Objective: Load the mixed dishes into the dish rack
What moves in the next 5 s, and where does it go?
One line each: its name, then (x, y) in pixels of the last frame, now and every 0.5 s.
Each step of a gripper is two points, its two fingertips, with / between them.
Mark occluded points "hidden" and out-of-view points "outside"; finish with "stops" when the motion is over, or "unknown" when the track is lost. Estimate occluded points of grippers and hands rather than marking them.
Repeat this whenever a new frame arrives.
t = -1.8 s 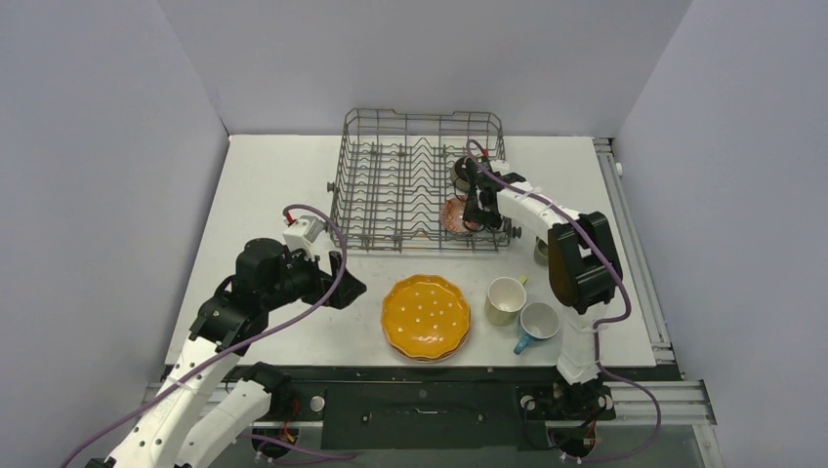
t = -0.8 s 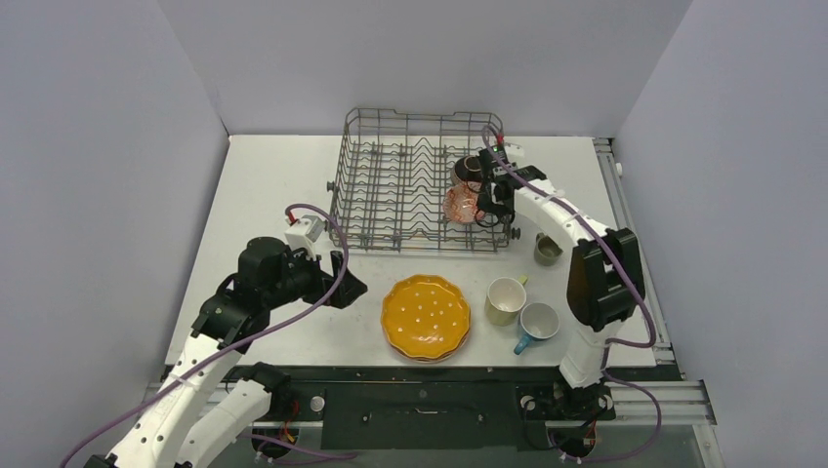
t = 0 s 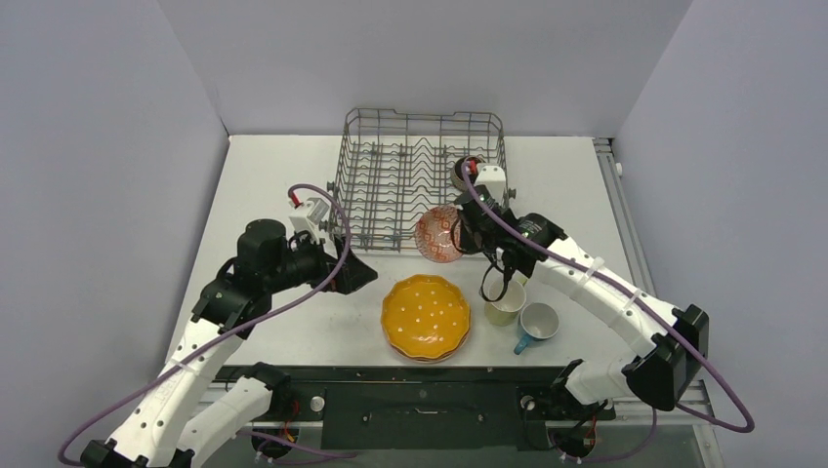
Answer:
patterned bowl, red inside and blue outside: (441, 234) (417, 266) (410, 284) (409, 287) (407, 289) (403, 292) (401, 288) stops
robot's left gripper: (348, 266)/(376, 272) (367, 274)/(395, 282) (377, 276)/(401, 281) (383, 280)/(395, 283) (389, 281)/(391, 282) stops
robot's right gripper: (466, 231)/(471, 231) (441, 261)/(445, 260) (434, 277)/(438, 276) (435, 278)/(439, 277) (427, 278)/(440, 275) (426, 277)/(463, 269) (417, 287)/(452, 278) (405, 291)/(441, 283) (404, 287)/(434, 288) (401, 286)/(421, 289) (401, 286)/(418, 289)

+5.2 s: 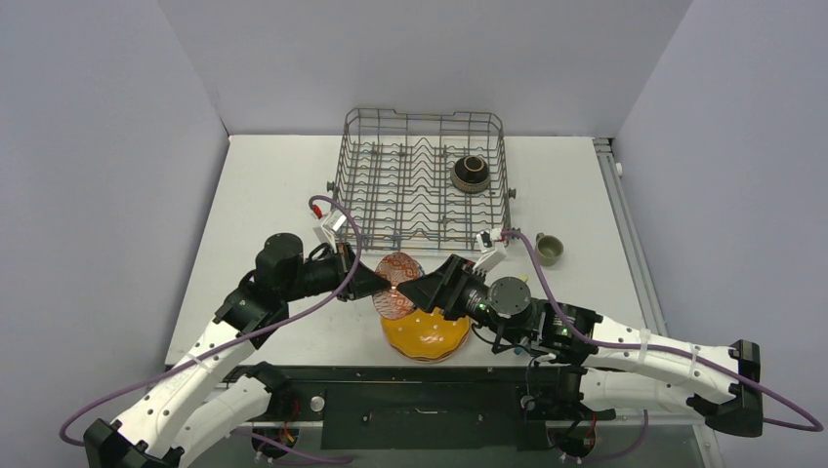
patterned bowl, red inside and blue outside: (399, 286) (399, 284) (407, 282) (424, 265) (442, 239) hidden hidden hidden hidden hidden hidden
robot's left gripper: (390, 282)/(391, 282) (389, 281)/(392, 282) (387, 281)/(394, 282) (371, 276)/(383, 278) (358, 280)/(373, 283) (355, 282)/(370, 286) stops
robot's right gripper: (400, 286)/(417, 289) (400, 285)/(418, 288) (406, 285)/(425, 288) (423, 264)/(445, 268) (452, 225)/(478, 231) (457, 207)/(485, 209) (462, 196)/(487, 194) (469, 194)/(491, 188) (471, 199)/(491, 191) (471, 203)/(491, 195) (465, 206)/(487, 197)

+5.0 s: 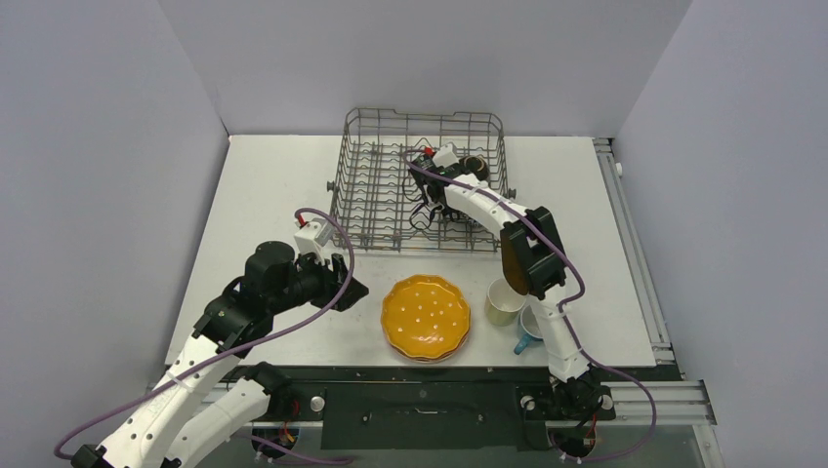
robot's left gripper: (351, 283)/(366, 288) (351, 283)/(366, 288) (350, 282)/(366, 287) (348, 282)/(369, 288) (345, 281)/(370, 288) (343, 282)/(374, 290) (360, 291)/(390, 302) (410, 278)/(442, 294) (419, 274)/(451, 288) stops
robot's right gripper: (464, 207)/(487, 198) (455, 214)/(485, 204) (446, 213)/(480, 206) (446, 197)/(484, 194) (448, 207)/(490, 205) (469, 240)/(511, 237) (500, 268)/(542, 270) (509, 280)/(548, 284) (517, 286)/(539, 288) (513, 288)/(528, 289) (516, 293)/(523, 293)

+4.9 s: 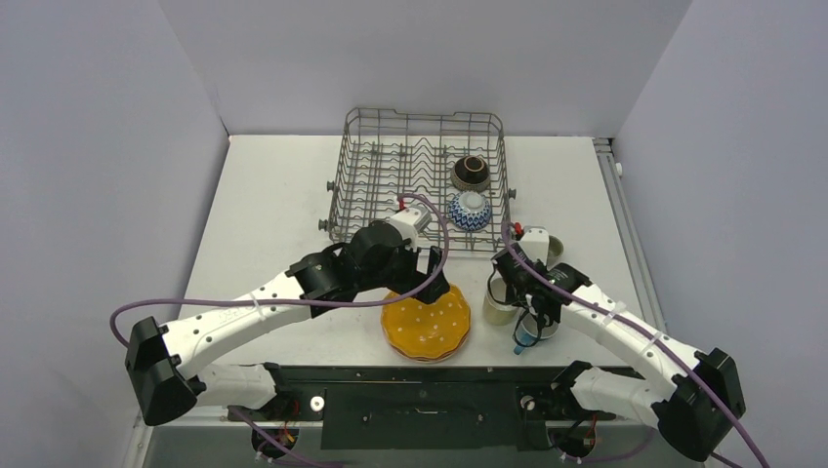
pale yellow mug: (502, 300) (497, 294) (504, 280) (500, 274) (479, 260) (456, 241) (433, 229) (413, 236) (402, 244) stops
robot's left gripper: (416, 272)/(448, 286) (404, 274)/(436, 289) (393, 276)/(425, 290) (389, 278)/(418, 285) (396, 273)/(417, 273) (398, 260)/(406, 255) (397, 249)/(390, 242) (399, 244)/(388, 238) (402, 241)/(390, 235) (402, 243)/(391, 240) (403, 243)/(394, 241)
robot's right gripper: (515, 293)/(525, 293) (512, 289)/(517, 289) (523, 278)/(528, 278) (520, 274)/(524, 275) (500, 257)/(504, 258) (480, 236)/(483, 237) (458, 224)/(460, 223) (441, 229)/(443, 228) (426, 236)/(428, 234) stops

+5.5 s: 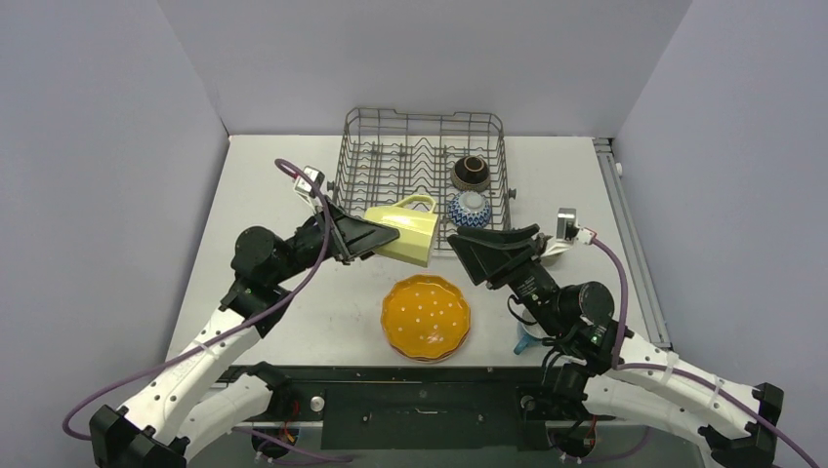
pale yellow mug: (402, 233) (395, 193) (388, 162) (376, 146) (375, 146) (374, 152) (375, 156) stops
robot's left gripper: (400, 233)/(397, 229) (386, 195)/(395, 189) (370, 165)/(391, 157) (355, 145)/(381, 137) (357, 144)/(383, 137) (354, 150)/(381, 146) (357, 158)/(384, 156) (356, 156)/(382, 154) (353, 153)/(384, 151) (353, 150)/(386, 148) (350, 138)/(385, 137)
robot's right gripper: (451, 233)/(460, 225) (479, 237)/(493, 232) (497, 251)/(514, 245) (499, 260)/(518, 253) (500, 265)/(520, 258) (494, 267)/(515, 259) (489, 269)/(511, 261) stops

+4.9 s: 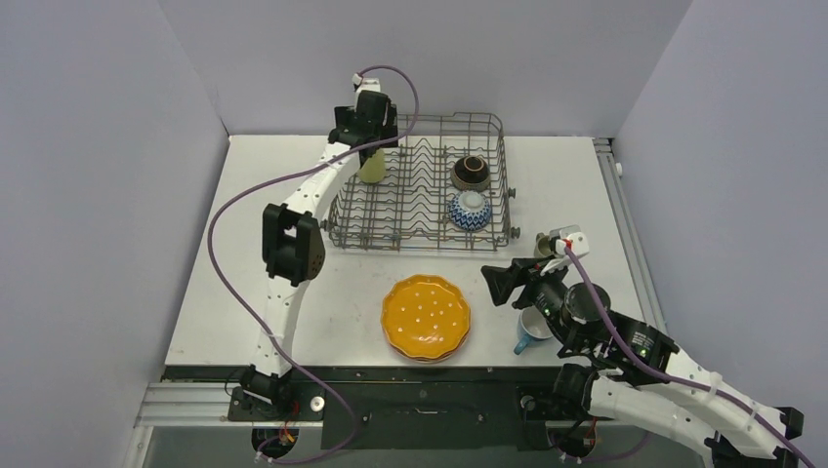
blue mug with flower: (537, 325) (537, 325) (537, 325) (537, 325) (537, 325) (537, 325) (531, 322) (529, 320) (525, 301) (498, 274) (471, 248)
robot's left gripper: (350, 139)/(385, 138) (354, 149)/(391, 149) (372, 198)/(412, 204) (382, 240)/(420, 249) (391, 272)/(427, 283) (395, 275)/(429, 286) (395, 278)/(429, 289) (394, 279)/(428, 289) (395, 280)/(424, 285) (404, 277)/(423, 276) (403, 265)/(406, 260)
robot's right gripper: (483, 267)/(511, 259) (507, 267)/(537, 265) (536, 277)/(569, 281) (539, 294)/(568, 300) (541, 317)/(568, 324) (545, 325)/(567, 332) (546, 328)/(554, 331) (546, 326)/(550, 327) (544, 303)/(548, 305) (524, 281)/(527, 283) (486, 244)/(489, 245)

